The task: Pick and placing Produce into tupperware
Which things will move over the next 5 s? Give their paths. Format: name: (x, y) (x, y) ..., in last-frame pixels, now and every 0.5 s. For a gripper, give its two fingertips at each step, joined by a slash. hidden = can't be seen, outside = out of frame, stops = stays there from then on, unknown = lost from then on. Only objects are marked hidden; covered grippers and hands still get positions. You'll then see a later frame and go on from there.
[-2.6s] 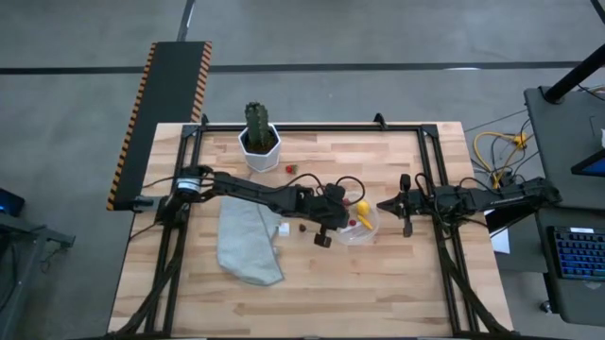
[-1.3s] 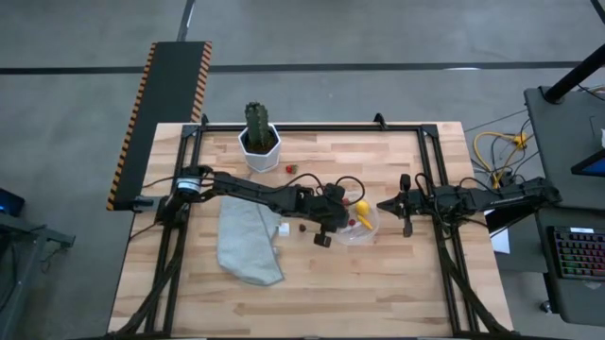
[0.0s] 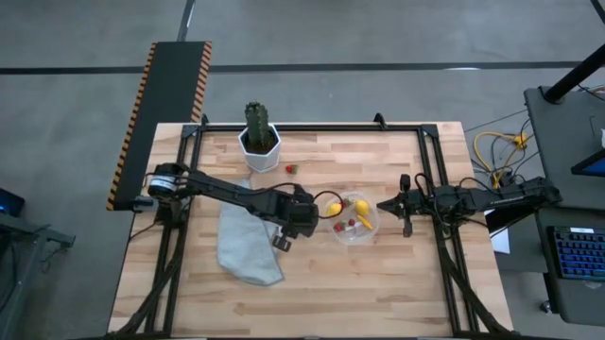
robot's left gripper: (306, 222)/(303, 228) (307, 221)/(302, 231) (310, 222)/(304, 234) (310, 224)/(304, 236) (309, 225)/(304, 234) (308, 228)/(306, 232) (316, 221)/(314, 224) (334, 214)/(332, 218) (345, 209)/(343, 213) (351, 215)/(348, 219) (354, 215)/(351, 220)

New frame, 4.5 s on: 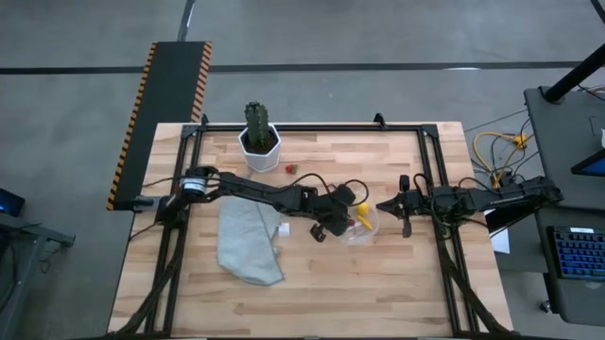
red raspberry: (352, 223) (352, 223) (352, 223) (358, 226) (365, 228) stops
robot's left gripper: (351, 215)/(348, 219) (354, 215)/(351, 220) (354, 215)/(351, 220) (356, 212)/(349, 223) (339, 191)/(335, 202) (312, 178)/(310, 186) (303, 174)/(301, 188) (305, 178)/(303, 192) (302, 182)/(300, 196) (303, 182)/(300, 195) (303, 187)/(302, 191)

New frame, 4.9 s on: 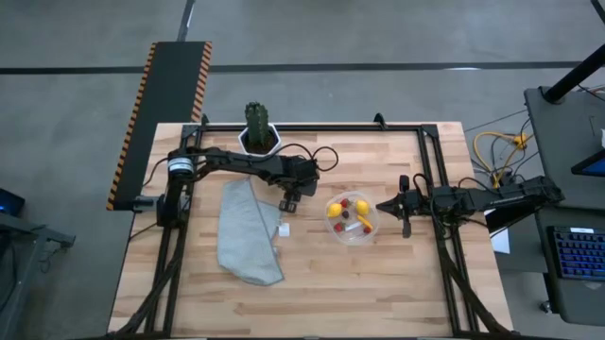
robot's left gripper: (304, 186)/(302, 192) (301, 189)/(301, 189) (301, 189)/(301, 189) (303, 190)/(303, 190) (300, 197)/(300, 198) (243, 173)/(246, 183) (217, 168)/(222, 181) (222, 171)/(226, 184) (219, 162)/(224, 174) (220, 159)/(226, 171) (215, 160)/(221, 171)

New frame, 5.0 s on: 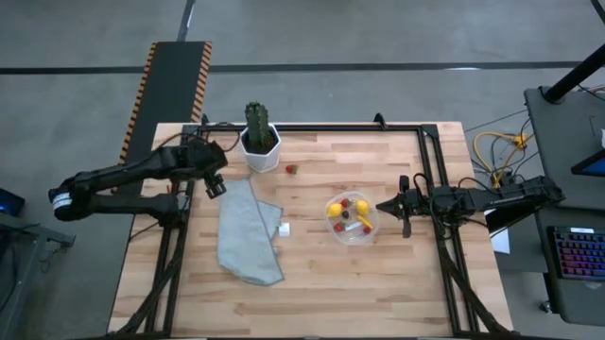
robot's left gripper: (215, 160)/(221, 171) (216, 158)/(221, 167) (211, 154)/(217, 162) (214, 147)/(221, 155) (216, 150)/(223, 157) (216, 151)/(222, 159) (218, 153)/(222, 158) (218, 155)/(218, 155) (214, 154)/(214, 154) (208, 148)/(208, 148) (199, 135)/(199, 135)

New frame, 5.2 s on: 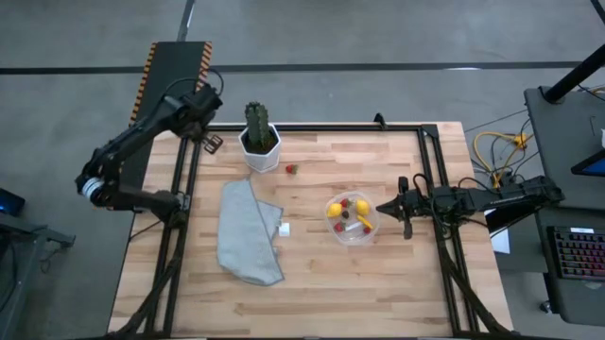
robot's left gripper: (198, 133)/(198, 133) (198, 137)/(198, 137) (208, 146)/(208, 146) (250, 163)/(250, 163) (302, 184)/(302, 184) (338, 202)/(338, 202) (349, 216)/(349, 216) (350, 222)/(350, 222) (350, 222)/(350, 222) (350, 223)/(350, 223) (351, 219)/(349, 227)

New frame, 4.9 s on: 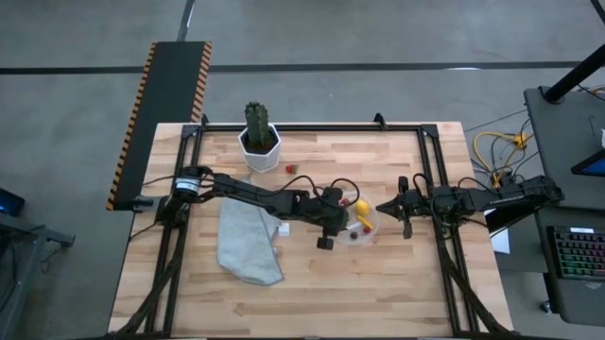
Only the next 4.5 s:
robot's left gripper: (350, 220)/(349, 227) (349, 210)/(348, 219) (325, 194)/(325, 204) (309, 176)/(310, 185) (306, 159)/(307, 167) (304, 159)/(305, 166) (301, 162)/(302, 169) (300, 164)/(300, 172) stops

